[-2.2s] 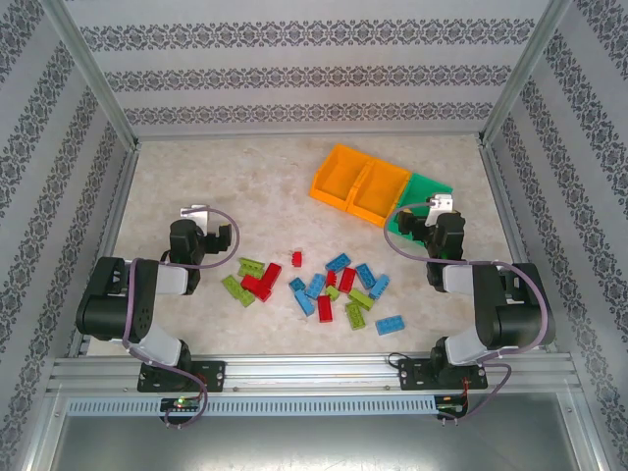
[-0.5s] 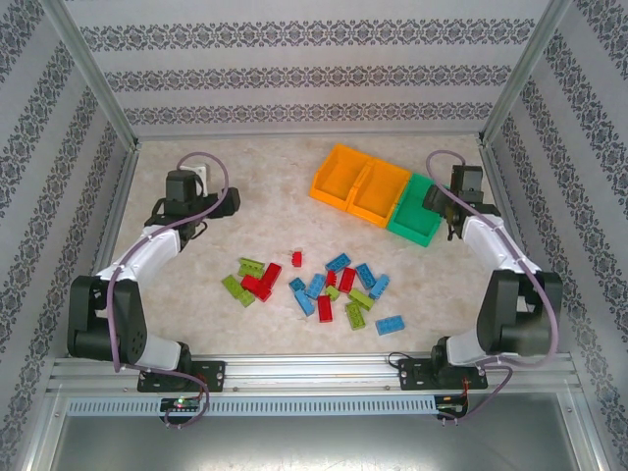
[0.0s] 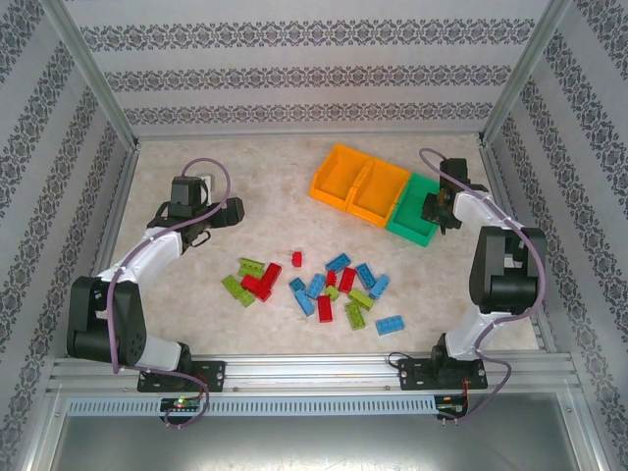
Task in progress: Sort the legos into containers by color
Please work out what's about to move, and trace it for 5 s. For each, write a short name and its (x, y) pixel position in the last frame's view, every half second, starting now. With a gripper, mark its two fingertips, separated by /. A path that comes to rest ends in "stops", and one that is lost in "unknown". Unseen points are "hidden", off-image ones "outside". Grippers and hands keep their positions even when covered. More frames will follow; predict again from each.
orange bin: (341, 177) (315, 190) (290, 203) stops
orange bin: (379, 192) (356, 199) (333, 206) stops
green bin: (419, 209) (398, 209) (378, 209) stops
long blue brick: (365, 276) (365, 276) (365, 276) (365, 276) (365, 276) (366, 276) hidden hidden (374, 212) (375, 214) (377, 216)
robot's left gripper: (206, 211)/(237, 207) (204, 217)/(236, 213) (207, 227)/(238, 223) (209, 227)/(240, 224) (210, 227)/(240, 224) (210, 228)/(241, 225) (213, 228)/(243, 226) (232, 232)/(263, 235) (258, 235)/(289, 243) (285, 250)/(308, 258) (290, 254)/(304, 258)
robot's right gripper: (429, 215)/(439, 219) (402, 212)/(406, 212) (389, 209)/(407, 208) (359, 236)/(380, 230) (352, 273)/(370, 264) (360, 283)/(375, 274) (363, 273)/(372, 269) (376, 220)/(385, 221) (371, 211)/(381, 212) (369, 214)/(385, 216) (373, 212)/(391, 215)

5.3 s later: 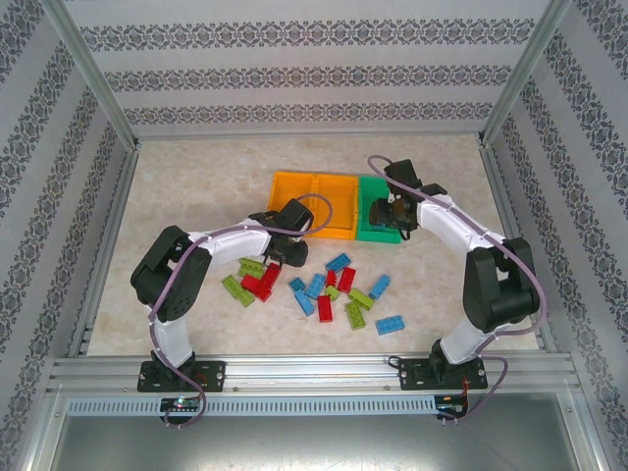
long blue brick: (379, 287) (378, 287) (378, 287) (378, 289) (377, 279) (380, 240) (383, 207) (384, 204) stops
robot's left gripper: (291, 256)/(300, 259) (295, 225)/(302, 227) (283, 205)/(292, 208) (273, 208)/(295, 214) (266, 211)/(290, 216) (258, 221)/(283, 227) (249, 235)/(276, 239) (239, 252)/(268, 256) (236, 260)/(264, 261) (240, 266)/(265, 265) (246, 259)/(265, 257)
robot's right gripper: (377, 218)/(396, 221) (387, 244)/(408, 249) (373, 270)/(392, 276) (374, 280)/(389, 285) (376, 283)/(383, 285) (382, 223)/(389, 225) (381, 199)/(388, 200) (375, 199)/(392, 201) (375, 197)/(394, 199) (377, 201)/(396, 203) (379, 203)/(397, 206)

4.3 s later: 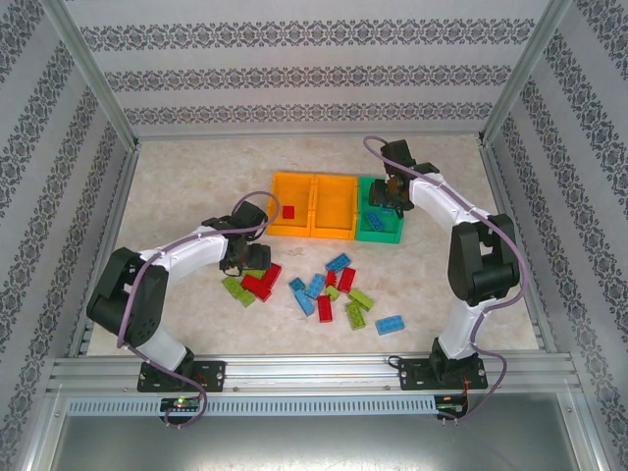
long red brick: (271, 275) (272, 275) (286, 274) (289, 274) (289, 274) hidden hidden hidden hidden hidden hidden
robot's left gripper: (235, 263)/(262, 263) (245, 263)/(267, 262) (249, 256)/(264, 255) (244, 252)/(267, 251) (230, 255)/(264, 256) (209, 251)/(242, 246) (205, 253)/(238, 246) (203, 254)/(236, 247) (204, 253)/(237, 245) (214, 254)/(248, 249) (240, 260)/(272, 268)
robot's right gripper: (377, 200)/(395, 202) (377, 201)/(396, 203) (380, 203)/(399, 206) (380, 205)/(399, 207) (342, 218)/(373, 208) (288, 279)/(309, 254) (279, 284)/(299, 260) (284, 282)/(297, 267) (282, 234)/(298, 221) (283, 198)/(301, 190) (280, 199)/(304, 190)

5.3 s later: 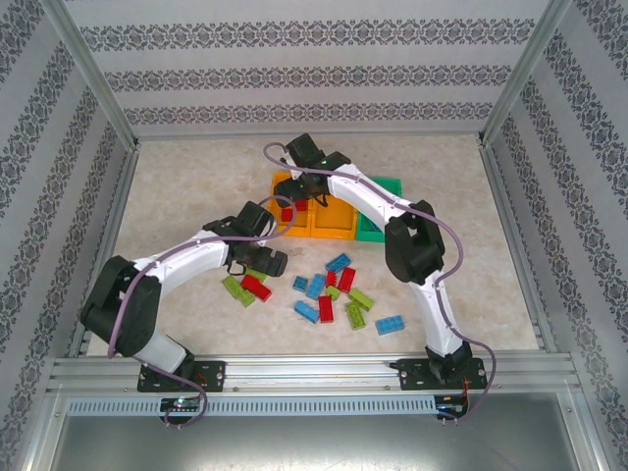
robot's left gripper: (248, 254)/(278, 266) (248, 259)/(277, 272) (248, 263)/(275, 275) (252, 263)/(274, 273) (253, 265)/(273, 275) (258, 256)/(277, 264) (303, 205)/(322, 212) (323, 198)/(341, 204) (317, 197)/(346, 205) (309, 195)/(340, 202) (303, 205)/(333, 212)
robot's right gripper: (284, 198)/(308, 189) (307, 180)/(334, 174) (329, 182)/(357, 178) (342, 184)/(371, 181) (357, 180)/(386, 181) (370, 195)/(400, 196) (373, 242)/(398, 242) (363, 270)/(387, 269) (352, 293)/(374, 289) (355, 300)/(371, 296) (361, 293)/(368, 292)

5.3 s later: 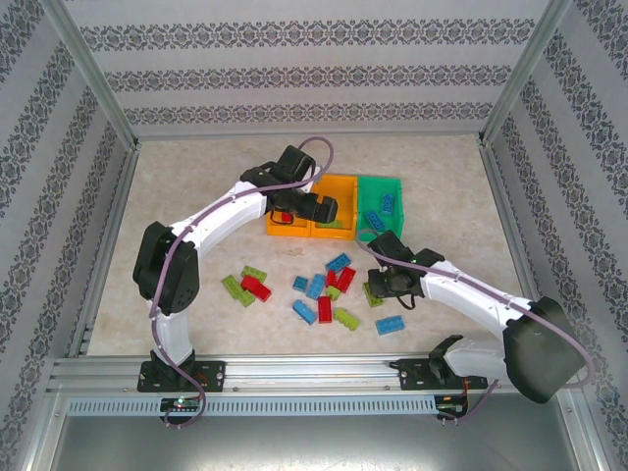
long lime green brick: (373, 293) (373, 293) hidden hidden hidden (331, 207) stops
robot's left gripper: (299, 207)/(330, 214) (292, 212)/(324, 220) (278, 216)/(311, 223) (243, 238)/(278, 239) (235, 254)/(269, 254) (235, 277)/(266, 279) (239, 281)/(263, 284) (242, 281)/(262, 285) (245, 282)/(258, 284) (244, 274)/(258, 276) (257, 242)/(273, 243)
robot's right gripper: (376, 287)/(384, 286) (363, 291)/(387, 290) (369, 294)/(379, 293) (346, 228)/(356, 228) (326, 210)/(341, 211) (325, 208)/(344, 209) (329, 205)/(349, 207) (331, 204)/(351, 206) stops

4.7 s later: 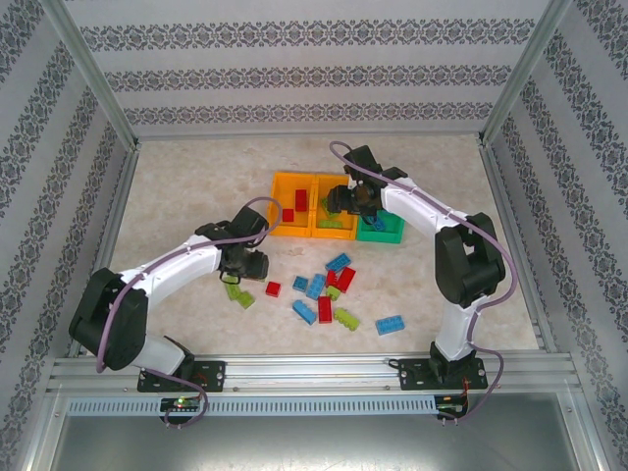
small red brick: (273, 288) (273, 288) (273, 288) (273, 288) hidden hidden hidden hidden (286, 195) stops
robot's left gripper: (246, 269)/(261, 271) (270, 220)/(285, 222) (281, 199)/(301, 200) (252, 200)/(285, 196) (220, 226)/(251, 215) (213, 230)/(244, 219) (208, 256)/(239, 244) (210, 284)/(239, 266) (220, 293)/(244, 277) (222, 296)/(241, 285) (221, 296)/(234, 291)
robot's right gripper: (335, 206)/(355, 208) (336, 210)/(356, 212) (326, 237)/(350, 228) (278, 285)/(295, 262) (266, 298)/(278, 276) (272, 287)/(276, 278) (281, 197)/(290, 193) (286, 194)/(303, 190) (286, 195)/(310, 191) (321, 176)/(348, 176) (377, 197)/(406, 203)

